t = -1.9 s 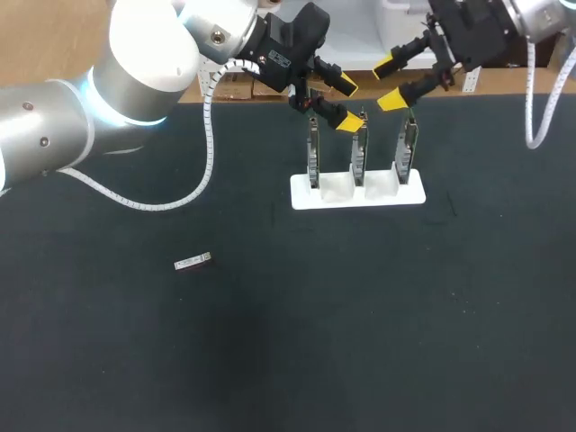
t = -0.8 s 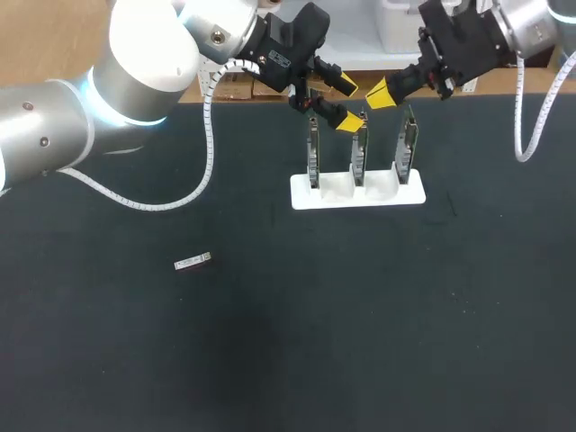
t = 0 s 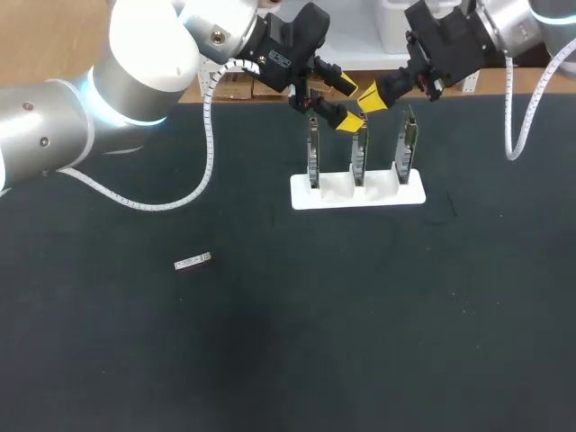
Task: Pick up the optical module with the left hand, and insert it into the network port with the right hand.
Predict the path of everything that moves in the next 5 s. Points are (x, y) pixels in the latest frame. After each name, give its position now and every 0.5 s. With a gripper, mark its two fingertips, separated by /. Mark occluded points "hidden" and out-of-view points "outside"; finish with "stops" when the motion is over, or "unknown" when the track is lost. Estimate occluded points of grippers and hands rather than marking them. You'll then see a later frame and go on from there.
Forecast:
robot's right gripper: (361, 105)/(361, 105) (360, 109)/(360, 109) (361, 110)/(361, 110) (361, 113)/(361, 112) (361, 115)/(361, 115) (360, 115)/(360, 115) (366, 97)/(366, 97) (416, 89)/(416, 89) (434, 105)/(434, 105) (432, 114)/(432, 114) (429, 111)/(428, 111)

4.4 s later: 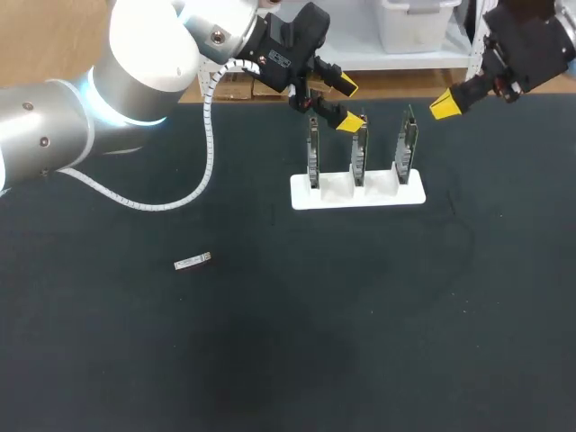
robot's left gripper: (353, 92)/(358, 124) (353, 92)/(358, 124) (353, 92)/(358, 124) (353, 92)/(358, 124) (353, 92)/(358, 124) (349, 90)/(354, 123) (303, 97)/(311, 136) (257, 136)/(277, 182) (227, 169)/(253, 217) (202, 196)/(229, 240) (203, 194)/(230, 238)
robot's right gripper: (433, 112)/(433, 112) (429, 111)/(429, 111) (428, 112)/(428, 112) (430, 112)/(429, 112) (433, 117)/(428, 108) (437, 126)/(425, 100) stops

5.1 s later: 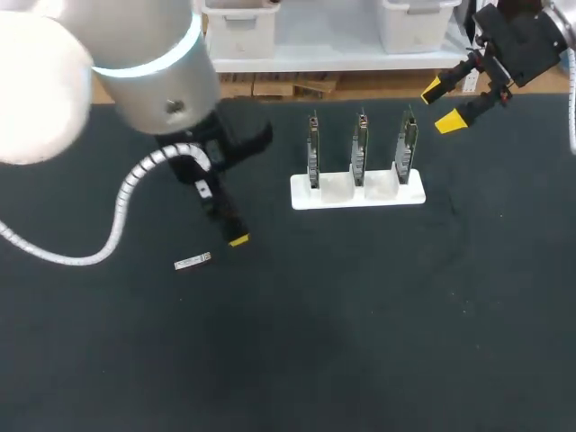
small silver optical module: (193, 262) (193, 262) (193, 262) (193, 262) (193, 262) (193, 262) (193, 262) (193, 262) (194, 263) (196, 259) (202, 234)
robot's left gripper: (214, 190)/(236, 237) (219, 207)/(234, 255) (190, 238)/(204, 287) (172, 247)/(188, 293) (173, 240)/(187, 285) (173, 244)/(187, 286) (175, 246)/(188, 288) (178, 250)/(191, 291) (182, 255)/(193, 290) (185, 269)/(187, 275) (189, 252)/(192, 257)

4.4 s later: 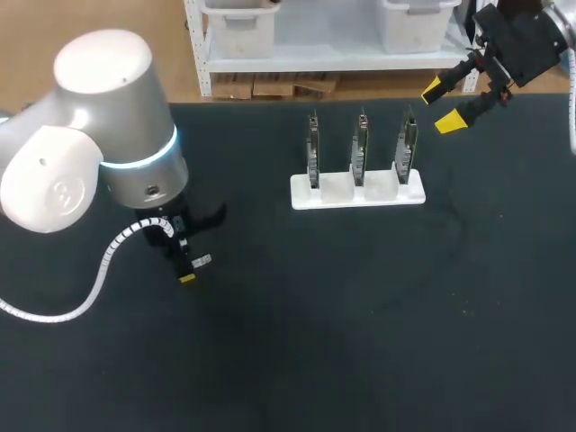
small silver optical module: (194, 264) (200, 239) (206, 214) (212, 189) (273, 116) (297, 103) (326, 88) (370, 79) (388, 77) (398, 76) (413, 77)
robot's left gripper: (184, 266)/(188, 278) (186, 264)/(188, 270) (198, 204)/(201, 210) (199, 197)/(203, 203) (272, 112)/(275, 119) (281, 113)/(283, 120) (323, 90)/(325, 98) (368, 83)/(368, 91) (383, 90)/(384, 97) (389, 92)/(390, 99) (413, 83)/(415, 90)

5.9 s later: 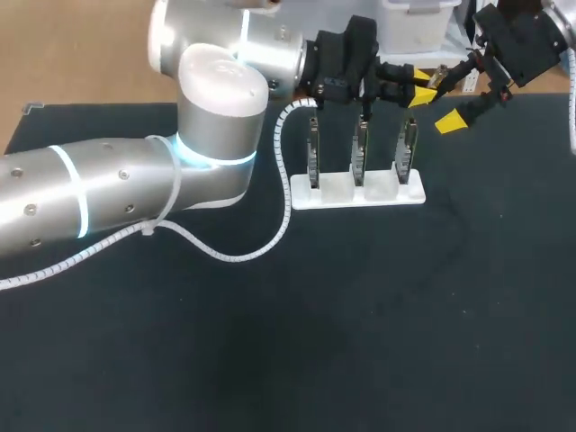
small silver optical module: (435, 81) (431, 85) (427, 88) (427, 89) stops
robot's left gripper: (431, 87)/(432, 93) (428, 89)/(429, 95) (423, 94)/(425, 101) (423, 96)/(424, 102) stops

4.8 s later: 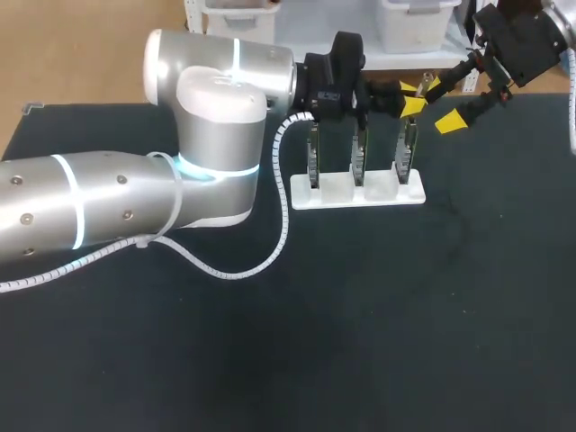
robot's right gripper: (437, 127)/(425, 100) (437, 127)/(425, 100) (437, 127)/(425, 100) (437, 127)/(425, 100) (437, 127)/(425, 100) (437, 127)/(425, 100) (437, 127)/(425, 100) (439, 108)/(430, 78) (442, 102)/(430, 69) (438, 105)/(425, 71) (432, 102)/(418, 69)

